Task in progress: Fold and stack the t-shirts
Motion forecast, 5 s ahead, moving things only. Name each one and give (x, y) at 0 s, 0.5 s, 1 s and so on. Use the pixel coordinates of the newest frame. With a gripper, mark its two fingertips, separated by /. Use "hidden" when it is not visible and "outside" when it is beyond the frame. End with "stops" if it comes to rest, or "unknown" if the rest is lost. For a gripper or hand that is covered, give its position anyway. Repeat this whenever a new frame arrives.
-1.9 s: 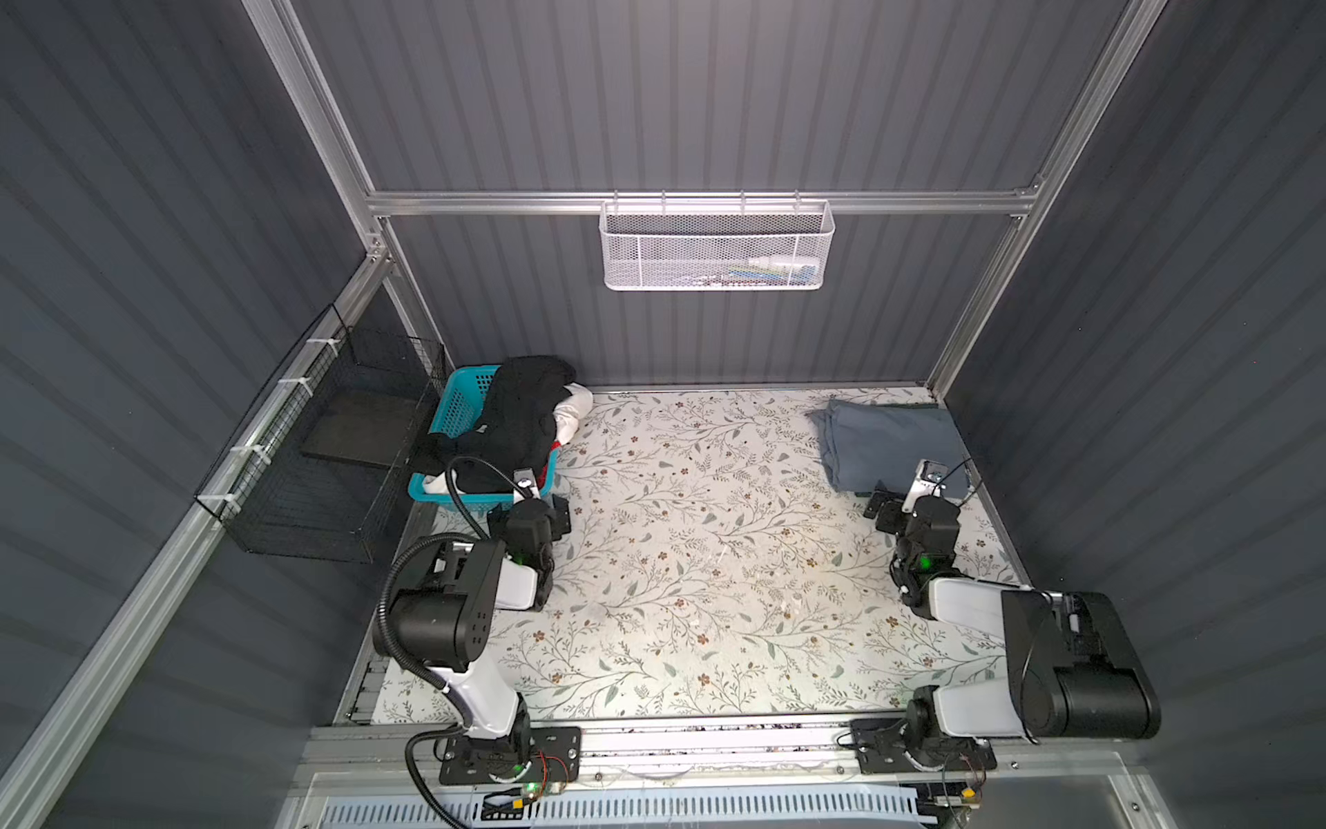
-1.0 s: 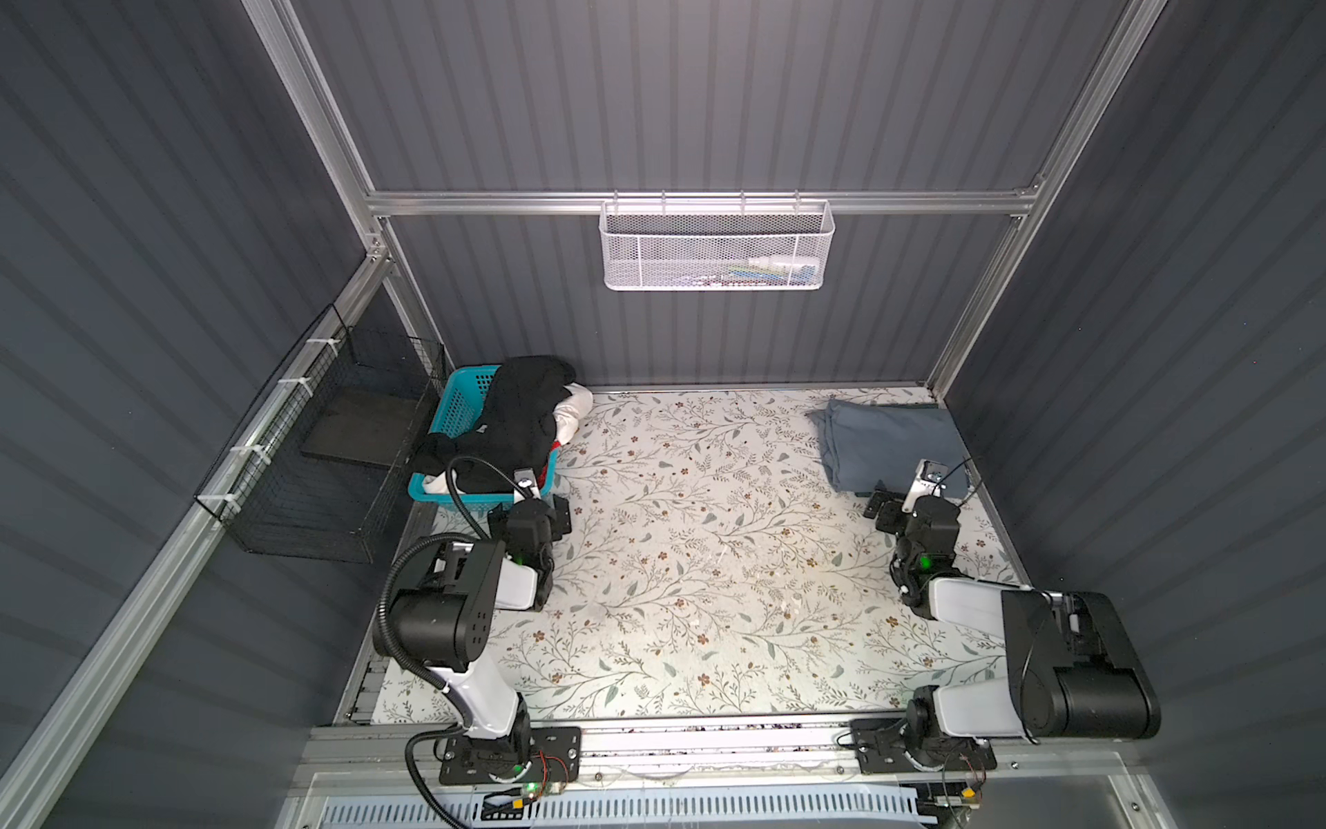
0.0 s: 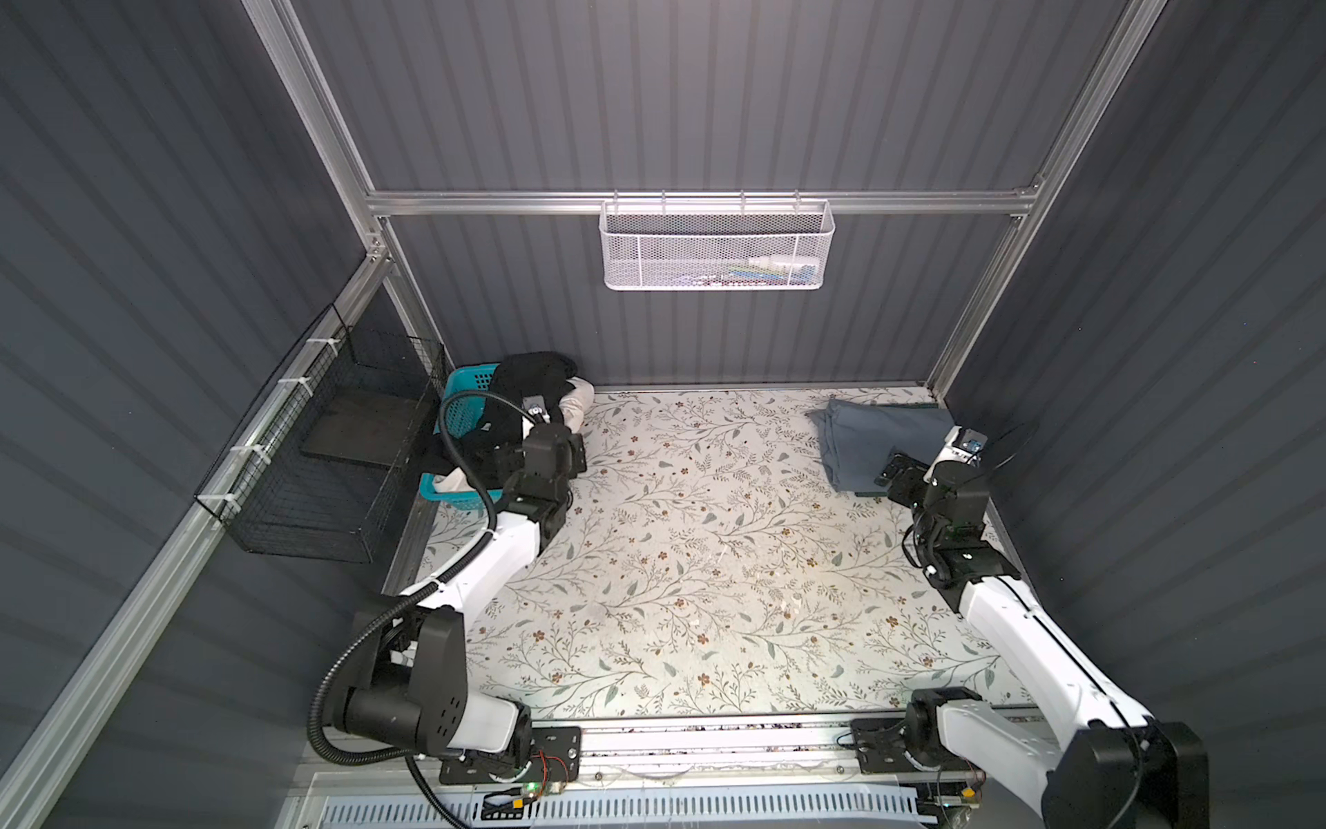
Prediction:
black t-shirt: (508, 425) (508, 425) (508, 425) (508, 424) (511, 420) (551, 419) (629, 478) (655, 499) (655, 499) (656, 498) (665, 488)
robot's left gripper: (509, 446)/(562, 437) (506, 443)/(555, 435) (532, 428)/(559, 425) (544, 420)/(545, 420) (544, 398)/(545, 398) (612, 327)/(613, 327) (680, 352)/(713, 363) (638, 408)/(692, 418) (596, 445)/(653, 447) (589, 445)/(646, 447) (582, 448)/(640, 451)
robot's right gripper: (892, 450)/(945, 472) (884, 474)/(935, 499) (876, 478)/(925, 503) (869, 482)/(917, 507) (868, 482)/(916, 507) (862, 482)/(907, 508) (860, 482)/(904, 508) (837, 489)/(880, 512) (743, 510)/(780, 523) (743, 520)/(761, 528) (769, 487)/(770, 487)

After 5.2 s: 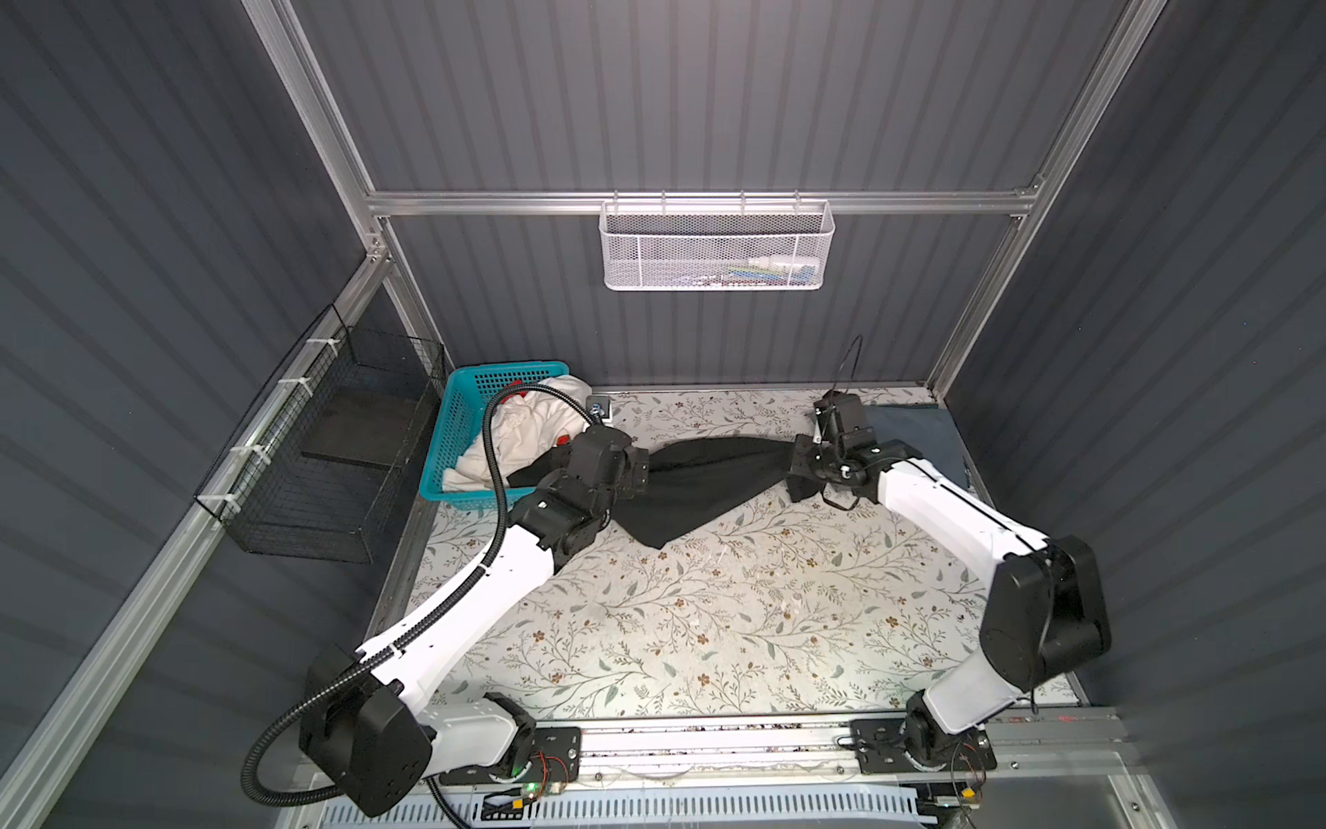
black t-shirt: (669, 483) (694, 484) (711, 487) (719, 490) (720, 490) (721, 484) (725, 452) (733, 456) (711, 473) (700, 480) (700, 478)
robot's left gripper: (578, 450)/(635, 453) (577, 451)/(634, 453) (586, 471)/(638, 468) (639, 471)/(671, 470) (667, 479)/(686, 478) (667, 456)/(668, 456) (596, 383)/(598, 383) (601, 389)/(602, 389) (598, 395)/(599, 395) (604, 394)/(605, 394) (609, 377)/(610, 377)
robot's right gripper: (798, 456)/(800, 456) (831, 433)/(833, 434) (831, 426)/(833, 427) (831, 443)/(833, 443) (832, 443)/(834, 443) (851, 444)/(852, 444) (887, 414)/(889, 415) (872, 384)/(874, 384) (796, 377)/(847, 378) (792, 506)/(827, 512) (742, 543)/(762, 546)

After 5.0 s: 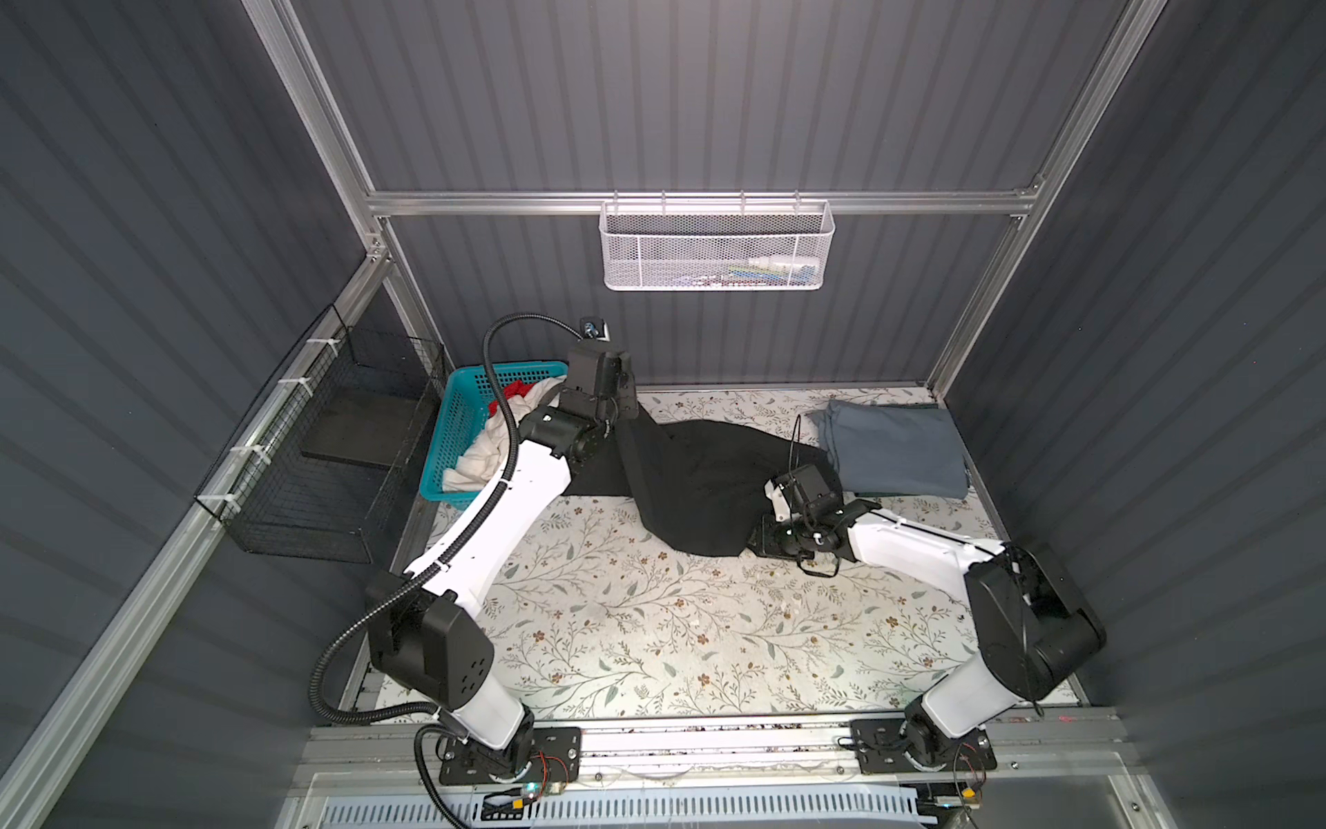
black t-shirt: (700, 479) (694, 469) (690, 454) (693, 419) (714, 443) (697, 505) (696, 507) (694, 504) (691, 502) stops
robot's left gripper: (608, 379)/(609, 379) (609, 370)/(610, 370) (592, 363)/(593, 363) (550, 324)/(551, 324) (537, 321)/(538, 321) (568, 390)/(569, 390) (585, 424)/(586, 424) (573, 399)/(623, 390) (585, 500)/(636, 496) (602, 572)/(645, 571) (609, 588)/(646, 586)
robot's right gripper: (745, 544)/(764, 546) (738, 535)/(739, 535) (780, 455)/(781, 455) (832, 366)/(833, 366) (884, 391)/(886, 391) (813, 449)/(814, 449) (779, 440)/(780, 440) (783, 437)/(829, 438) (808, 561)/(847, 565) (823, 571)/(856, 578) (844, 535)/(845, 535)

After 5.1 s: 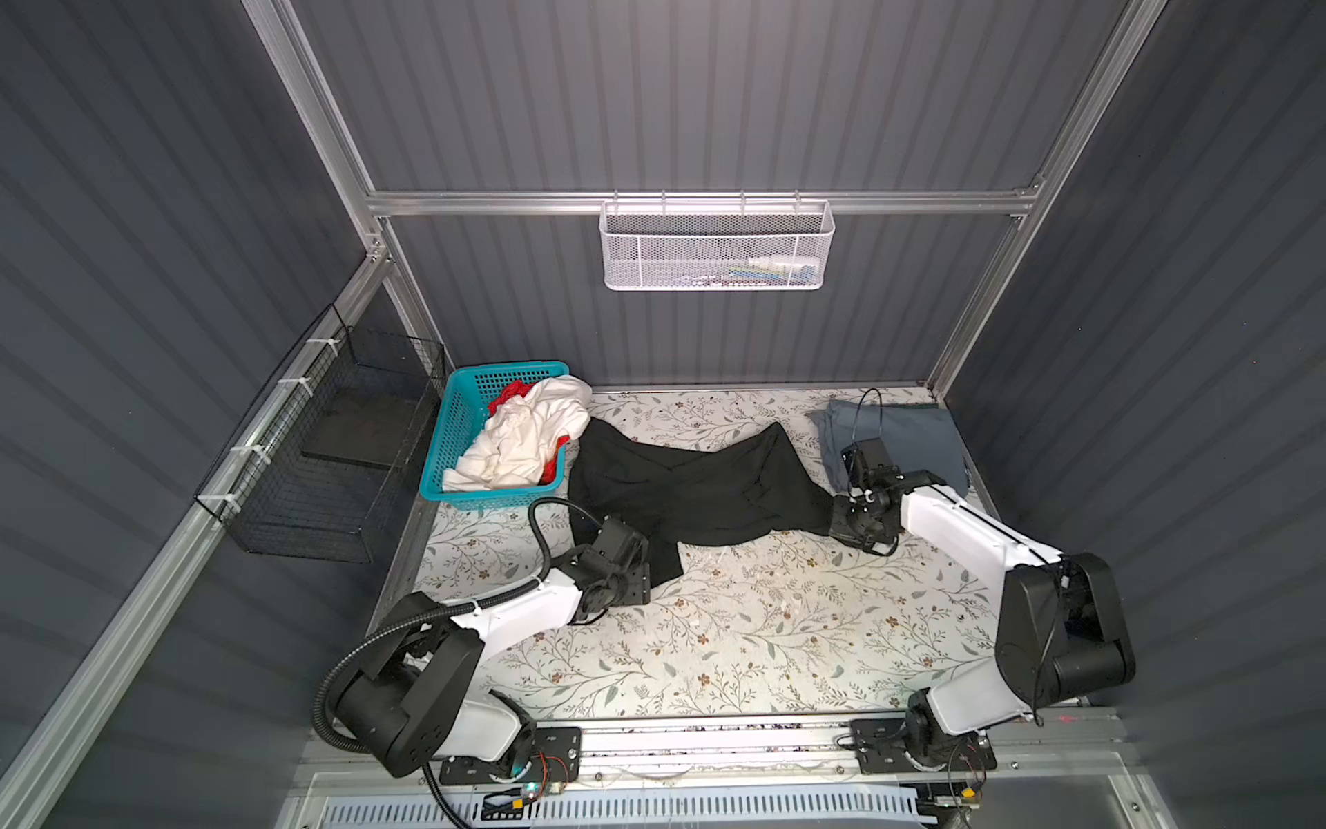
black t-shirt: (686, 495) (689, 499) (694, 504) (689, 543) (686, 574) stops
robot's left gripper: (611, 586)/(646, 585) (628, 568)/(653, 568) (627, 571)/(628, 571) (592, 582)/(593, 582) (554, 601)/(592, 590) (572, 572)/(613, 561) (575, 545)/(608, 533) (561, 540)/(586, 533) (554, 529)/(578, 522) stops
robot's right gripper: (846, 530)/(848, 530) (864, 494)/(866, 494) (865, 504)/(867, 505) (866, 563)/(868, 564) (846, 591)/(874, 607) (774, 566)/(804, 574) (710, 559)/(740, 557) (748, 546)/(749, 546) (790, 522)/(792, 522) (842, 505)/(843, 504) (840, 499)/(877, 497)

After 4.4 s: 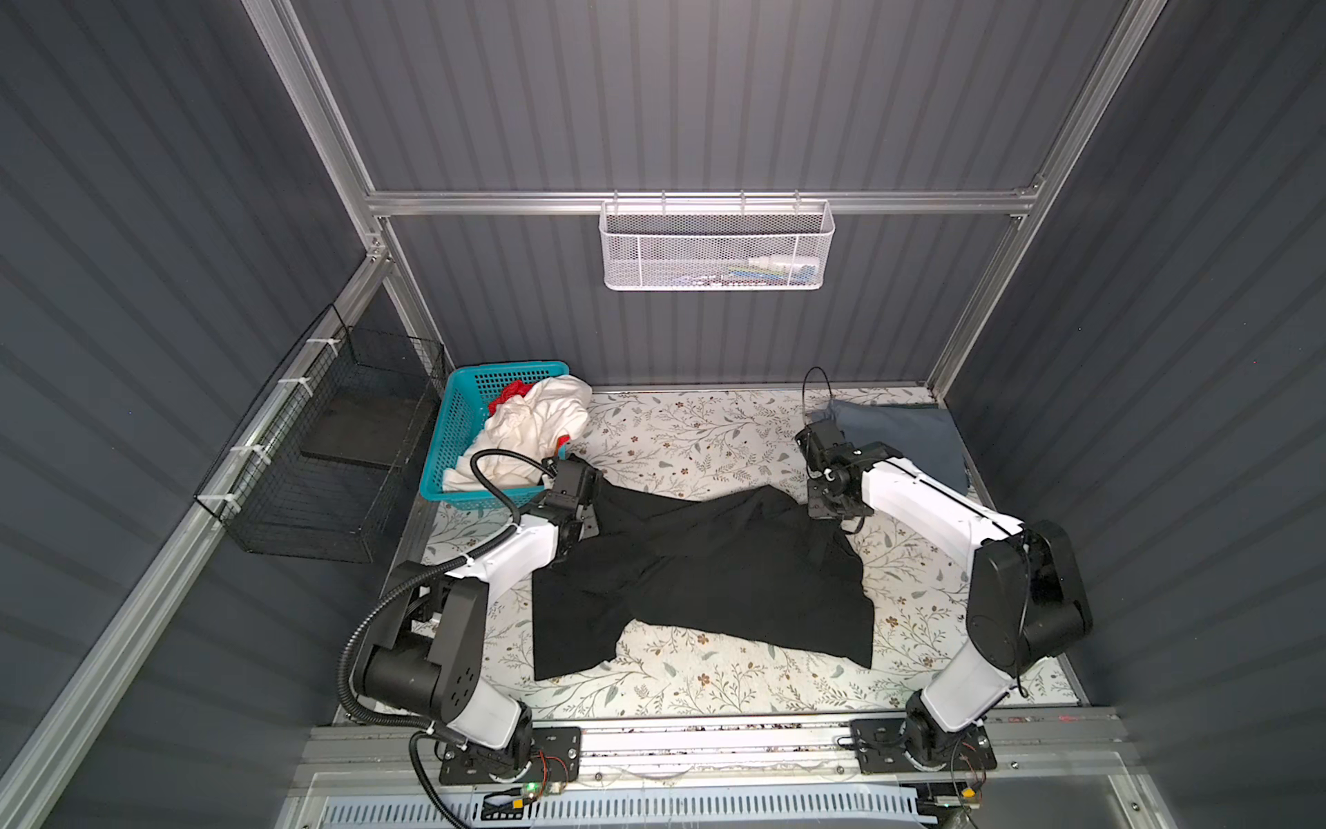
black t-shirt: (692, 574) (695, 573) (696, 572) (696, 572) (696, 572) (696, 572) (696, 572) (698, 567) (700, 557) (703, 546) (704, 537)
robot's left gripper: (553, 524)/(578, 517) (551, 522)/(578, 516) (541, 528)/(576, 519) (558, 547)/(583, 540) (579, 533)/(579, 533) (577, 510)/(577, 509) (574, 483)/(575, 482) (562, 471)/(563, 470) (563, 445)/(563, 444) (569, 409)/(569, 409) (572, 384)/(573, 384)
robot's right gripper: (836, 507)/(837, 507) (851, 502)/(867, 501) (817, 524)/(865, 535) (793, 558)/(823, 570) (805, 547)/(832, 558) (814, 547)/(839, 556) (816, 549)/(826, 553) (830, 520)/(832, 520) (852, 493)/(854, 494) (858, 467)/(860, 467) (859, 438)/(860, 439)

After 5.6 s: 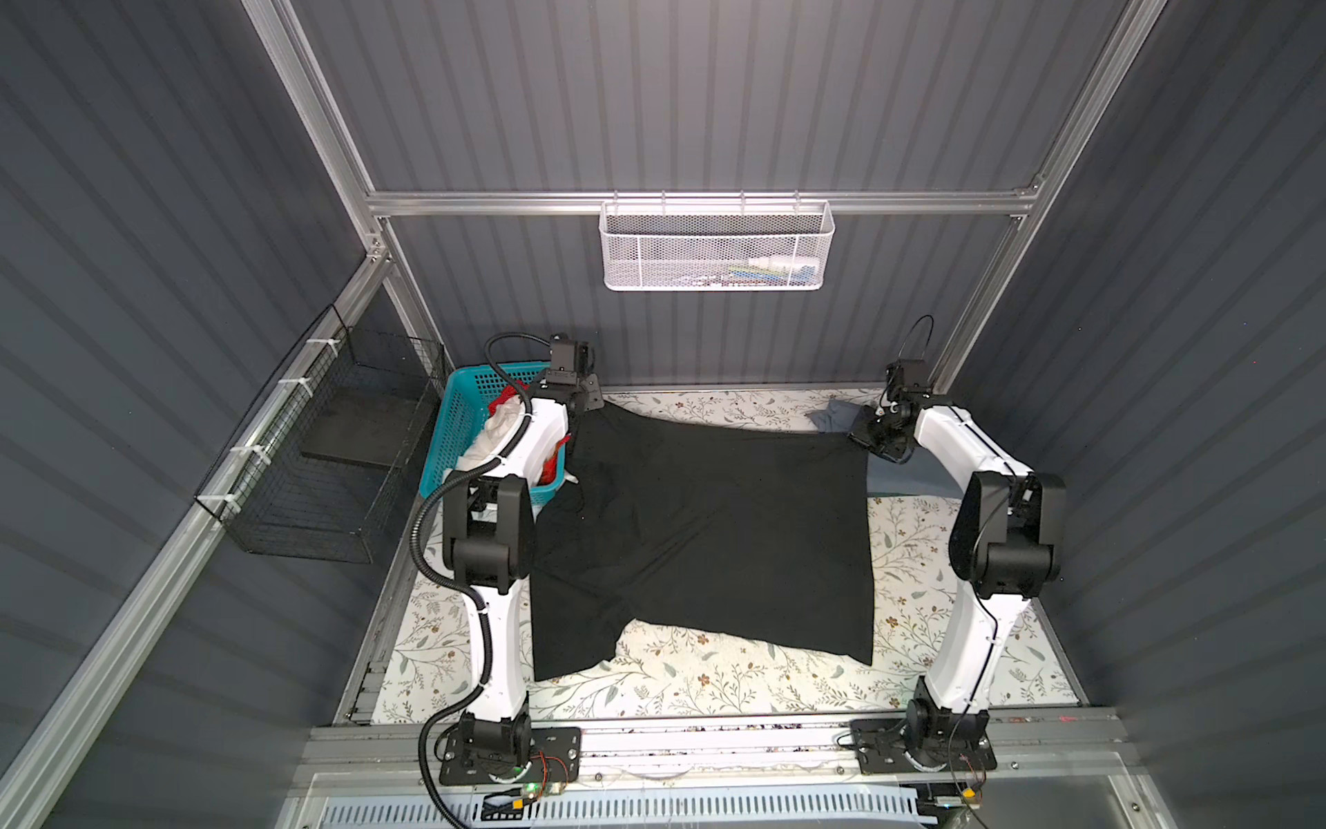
black t-shirt: (704, 533) (702, 543) (700, 551) stops
robot's left gripper: (577, 392)/(577, 392) (572, 406)/(572, 406) (567, 427)/(567, 427) (565, 441)/(565, 441) (557, 459)/(557, 459) (557, 475)/(557, 475) (553, 487)/(554, 487) stops
robot's right gripper: (857, 440)/(858, 441) (860, 465)/(861, 466) (866, 474)/(868, 474) (867, 483)/(868, 483) (865, 499)/(866, 499) (858, 527)/(859, 528) (849, 518)/(870, 534) (851, 517)/(866, 529) (857, 523)/(858, 524) (866, 543)/(867, 544) (854, 539)/(878, 552)

